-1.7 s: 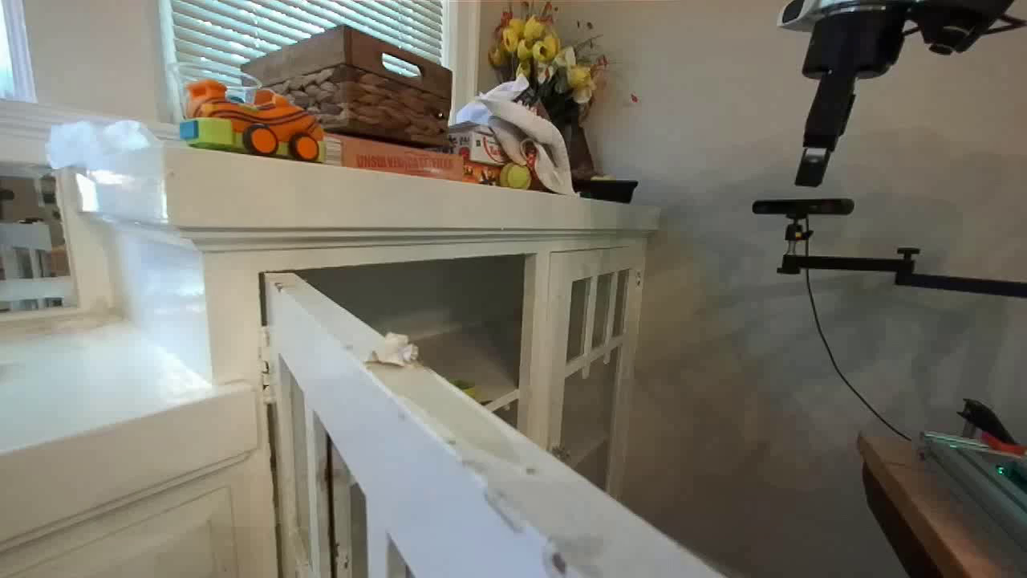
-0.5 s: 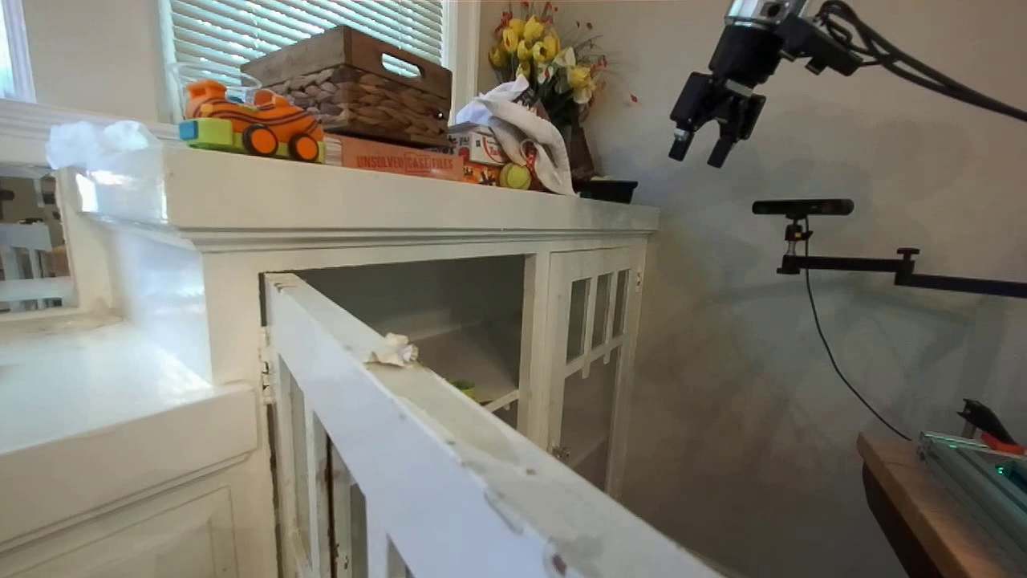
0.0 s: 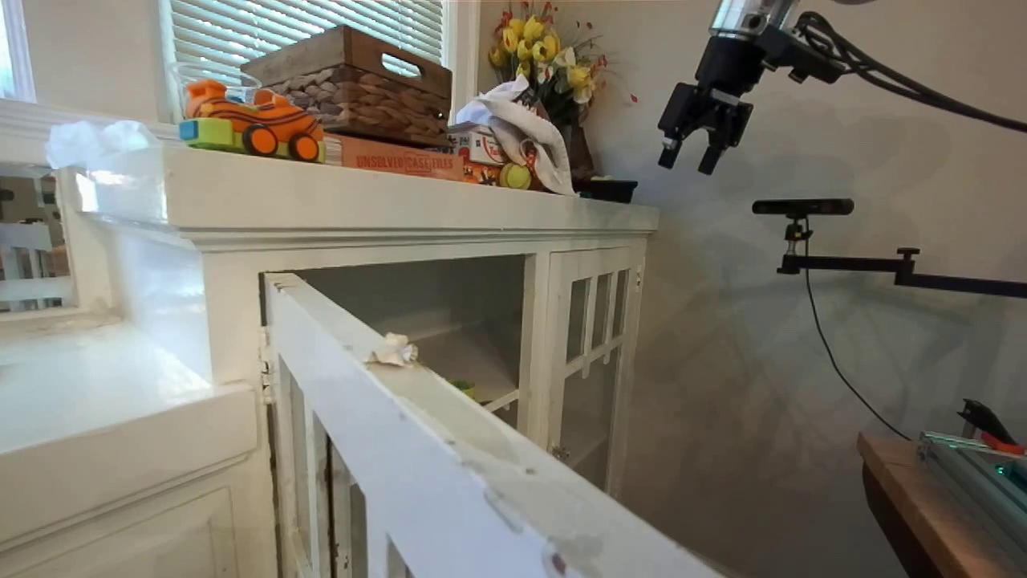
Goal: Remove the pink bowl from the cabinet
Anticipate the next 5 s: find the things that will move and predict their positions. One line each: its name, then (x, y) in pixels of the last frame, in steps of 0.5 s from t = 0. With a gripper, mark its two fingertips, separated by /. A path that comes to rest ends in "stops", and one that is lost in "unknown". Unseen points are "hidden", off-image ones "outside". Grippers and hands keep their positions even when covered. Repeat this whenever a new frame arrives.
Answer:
gripper: (702, 174)/(665, 169) (669, 220)/(635, 217) (641, 270)/(610, 269) (639, 278)/(609, 277) (621, 295)/(589, 295) (579, 293)/(543, 291) (558, 324)/(524, 326) (552, 341)/(519, 344) (551, 358)/(518, 362) (549, 358)/(515, 360) (519, 356)/(487, 357)

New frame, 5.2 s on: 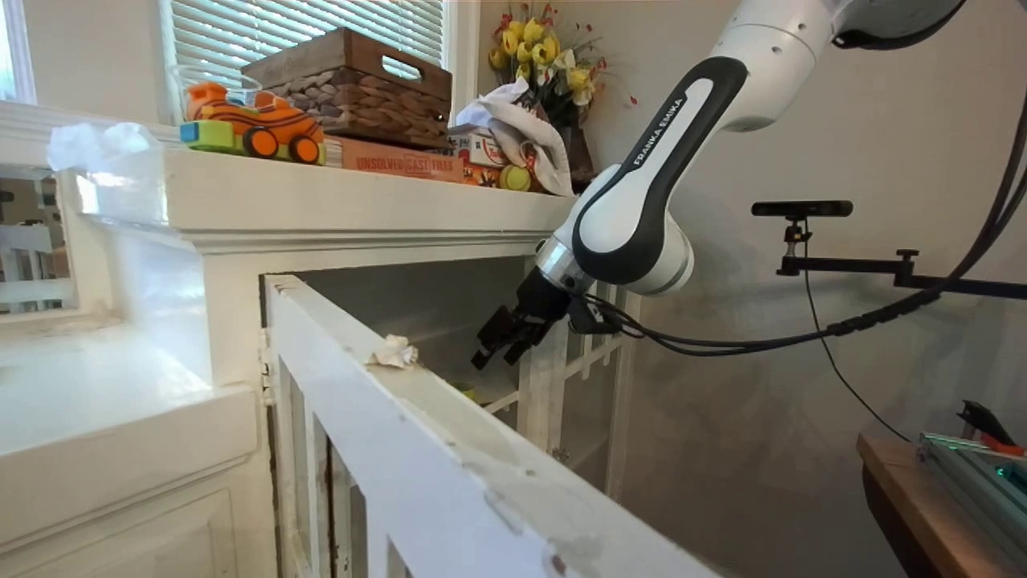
pink bowl: hidden hidden hidden hidden hidden hidden hidden hidden hidden (475, 390) (485, 362)
gripper: (507, 362)/(478, 366) (486, 371)/(461, 382) (466, 372)/(439, 384) (454, 388)/(427, 404) (445, 398)/(418, 416) (437, 394)/(410, 413) (423, 404)/(404, 417) (420, 403)/(402, 415) (437, 407)/(420, 421) (477, 401)/(465, 415) (485, 353)/(480, 362)

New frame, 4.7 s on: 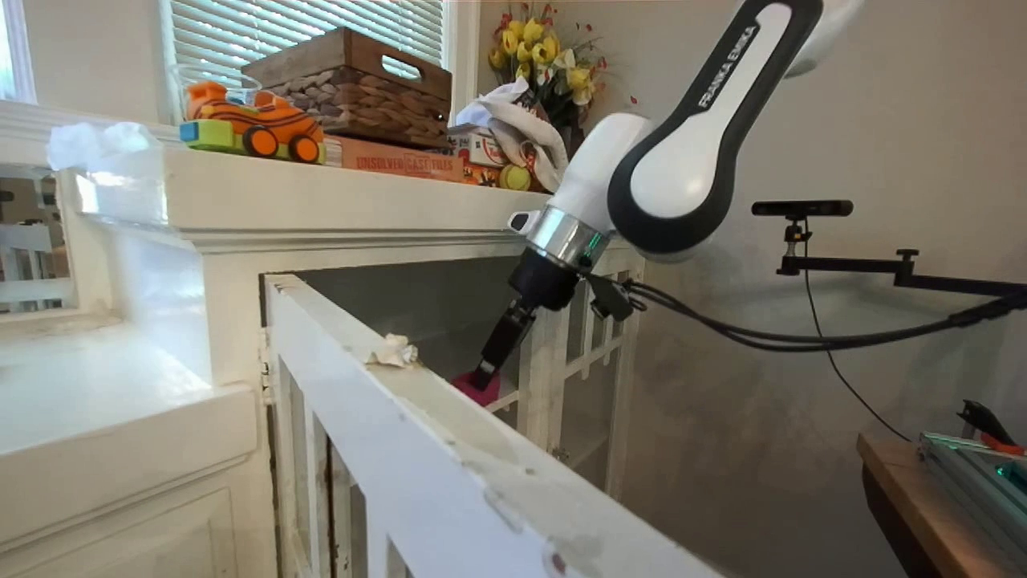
pink bowl: (475, 390) (493, 338) (507, 287) (515, 238) (522, 188) (524, 147) (515, 134) (503, 147) (496, 165) (500, 177) (497, 178)
gripper: (487, 376)/(477, 387) (492, 332)/(490, 336) (522, 271)/(526, 269) (530, 222)/(536, 220) (536, 192)/(543, 187) (529, 139)/(528, 129) (528, 129)/(520, 119) (514, 143)/(500, 134) (509, 163)/(491, 155) (518, 171)/(495, 164) (519, 167)/(486, 159)

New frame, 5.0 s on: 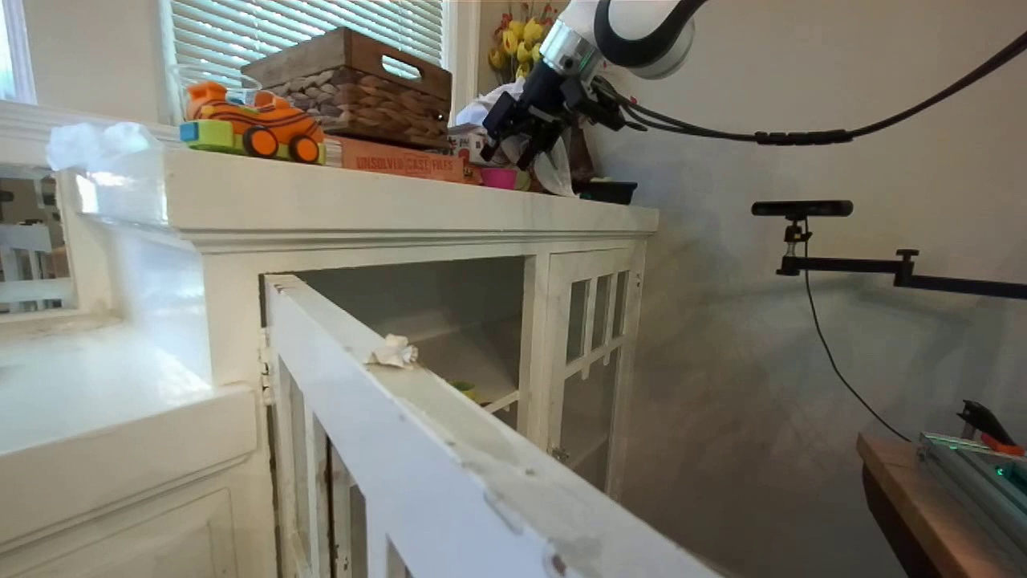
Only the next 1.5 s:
gripper: (519, 167)/(486, 159) (485, 138)/(450, 119) (473, 131)/(441, 107) (522, 120)/(499, 98)

